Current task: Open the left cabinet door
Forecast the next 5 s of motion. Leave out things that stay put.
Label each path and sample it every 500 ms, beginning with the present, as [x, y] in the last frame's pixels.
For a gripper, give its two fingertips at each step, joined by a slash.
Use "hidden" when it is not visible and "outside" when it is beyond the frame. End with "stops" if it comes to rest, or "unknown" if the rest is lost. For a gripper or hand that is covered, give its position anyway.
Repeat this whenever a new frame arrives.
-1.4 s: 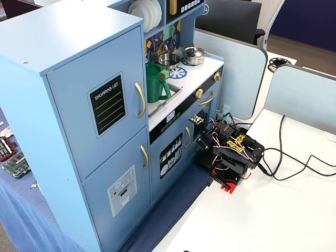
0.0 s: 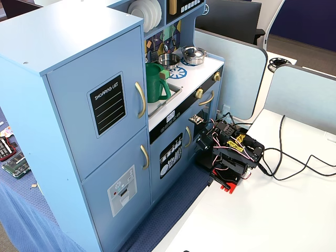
blue cabinet door with shopping list: [104, 101] [104, 101] [104, 101] [104, 102] [108, 103] [113, 107] [114, 107] [116, 109] [121, 115] [123, 119] [123, 119]
gripper: [201, 150]/[201, 150] [178, 137]/[177, 138] [160, 110]/[158, 115] [148, 102]/[147, 108] [143, 113]/[144, 121] [153, 115]/[156, 123] [171, 98]/[171, 105] [155, 97]/[155, 103] [157, 115]/[159, 123] [157, 107]/[157, 113] [178, 114]/[174, 116]

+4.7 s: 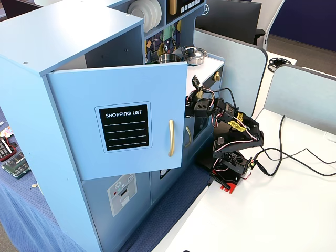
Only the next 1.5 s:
gripper: [164, 104]/[162, 107] [181, 121]/[177, 123] [182, 129]/[178, 132] [199, 148]/[197, 149]

